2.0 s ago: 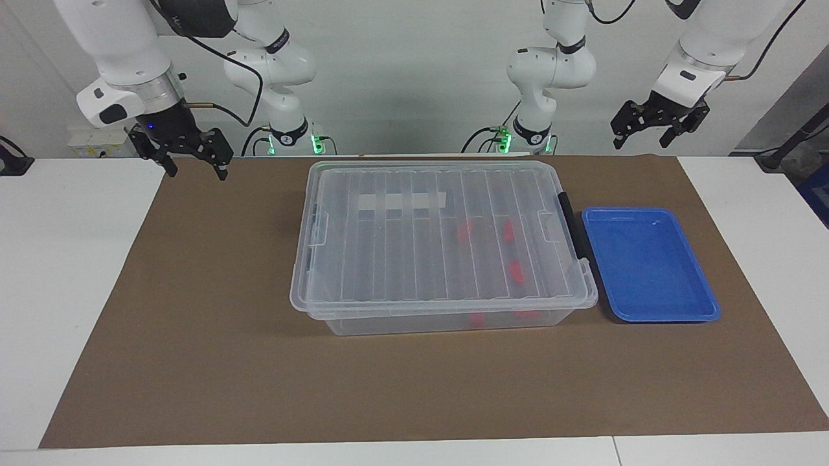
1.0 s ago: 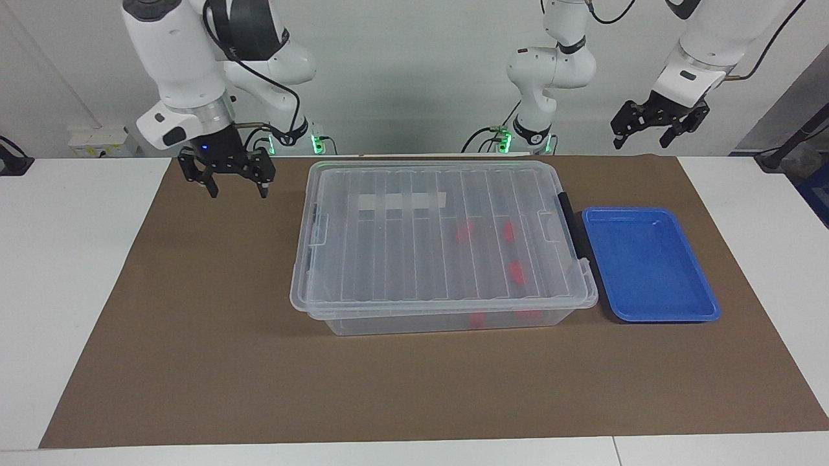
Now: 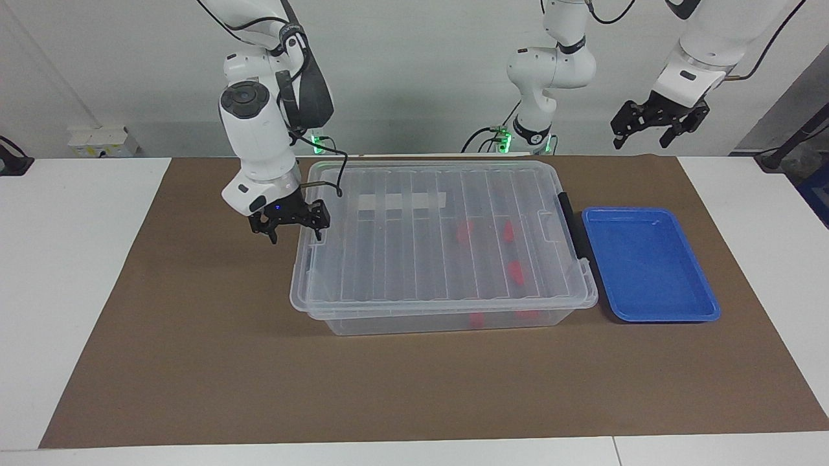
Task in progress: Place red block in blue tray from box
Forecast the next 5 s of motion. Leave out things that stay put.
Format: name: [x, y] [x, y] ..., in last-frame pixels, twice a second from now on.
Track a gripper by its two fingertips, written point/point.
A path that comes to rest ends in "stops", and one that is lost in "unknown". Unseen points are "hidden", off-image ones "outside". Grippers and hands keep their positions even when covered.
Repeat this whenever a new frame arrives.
clear plastic lid: [437, 233] [437, 233] [435, 233] [431, 233] [417, 234] [400, 234] [389, 234] [378, 234] [371, 234] [367, 234] [360, 234]
robot's right gripper: [277, 240]/[317, 238] [270, 244]/[311, 241] [267, 244]/[307, 242] [258, 245]/[299, 243] [242, 245]/[283, 244] [229, 244]/[270, 244] [218, 242]/[260, 242] [206, 241]/[247, 241] [197, 240]/[239, 241] [189, 238]/[231, 239] [186, 237]/[228, 238]

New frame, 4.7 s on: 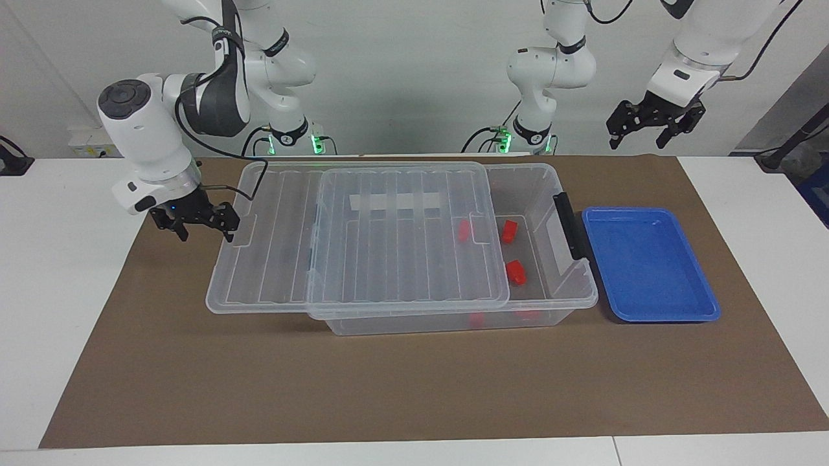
robot's left gripper: [615, 146]/[659, 144] [611, 150]/[654, 147] [591, 159]/[632, 151] [555, 190]/[593, 180] [521, 228]/[553, 217] [509, 247]/[539, 235] [508, 255]/[538, 244] [511, 269]/[540, 258] [512, 276]/[541, 265] stops
robot's right gripper: [187, 237]/[229, 239] [183, 230]/[226, 231] [168, 191]/[214, 194] [174, 181]/[219, 184] stops

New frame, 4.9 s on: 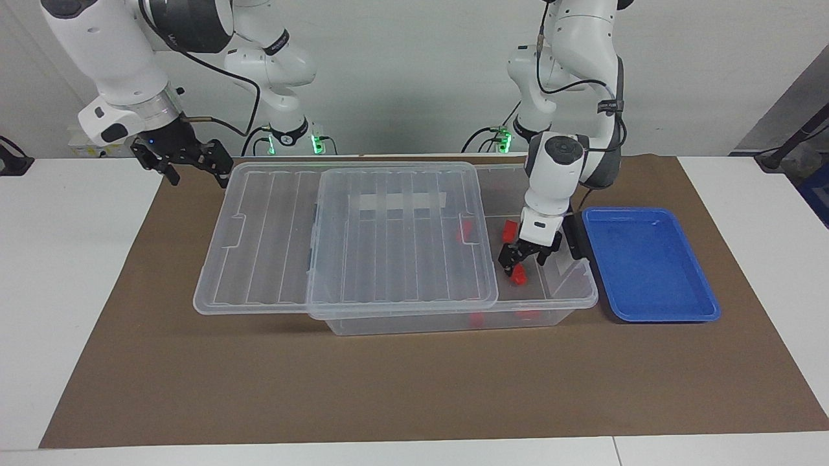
red block: [518, 273] [517, 273] [516, 273] [516, 273] [519, 274] [525, 267] [539, 249] [557, 229] [656, 214] [674, 220] [667, 237]
robot's left gripper: [510, 276]/[539, 266] [500, 274]/[529, 265] [499, 276]/[528, 267] [504, 277]/[523, 271] [510, 277]/[521, 274] [520, 262]/[532, 259] [531, 241]/[544, 237] [578, 223]/[592, 220] [643, 213]/[658, 211] [670, 213]/[685, 211] [655, 239]/[668, 237]
robot's right gripper: [178, 181]/[224, 184] [177, 181]/[222, 184] [177, 181]/[222, 185] [177, 181]/[222, 185] [177, 181]/[222, 185] [177, 181]/[222, 185] [178, 184]/[223, 187] [168, 193]/[212, 195] [167, 216]/[175, 216] [188, 245]/[189, 245] [203, 250]/[203, 250]

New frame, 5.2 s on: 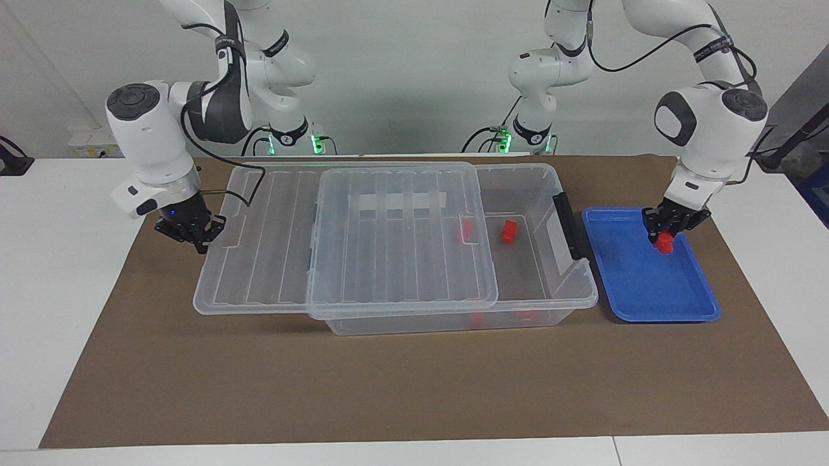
clear plastic lid: [350, 234] [383, 234] [396, 234] [408, 233] [418, 233] [425, 233] [426, 233] [431, 233] [438, 233] stops
red block: [663, 242] [649, 256] [640, 268] [633, 277] stops
robot's left gripper: [651, 246]/[665, 245] [640, 253]/[652, 251] [635, 267]/[647, 265] [623, 278]/[634, 276] [624, 276]/[636, 275] [624, 276]/[636, 275] [616, 274]/[648, 271] [617, 273]/[650, 270] [631, 257]/[667, 254] [646, 227]/[686, 225] [635, 186]/[678, 187]
robot's right gripper: [207, 250]/[207, 250] [241, 251]/[242, 251] [254, 251]/[255, 251] [270, 249]/[270, 249] [285, 247]/[286, 247] [287, 247]/[287, 247] [288, 247]/[289, 247] [298, 245]/[298, 245] [300, 245]/[300, 245] [300, 245]/[300, 245] [267, 236]/[267, 236]

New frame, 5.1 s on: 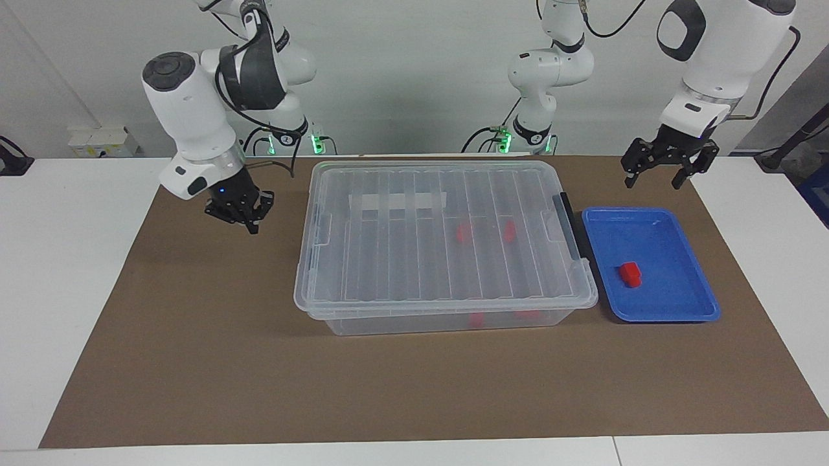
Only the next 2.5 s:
robot's left gripper: [632, 185]/[676, 186] [611, 177]/[654, 176] [593, 162]/[635, 161] [597, 166]/[638, 164] [598, 164]/[639, 162] [603, 163]/[644, 160]
robot's right gripper: [257, 231]/[257, 231] [202, 198]/[223, 198] [175, 167]/[222, 168] stops

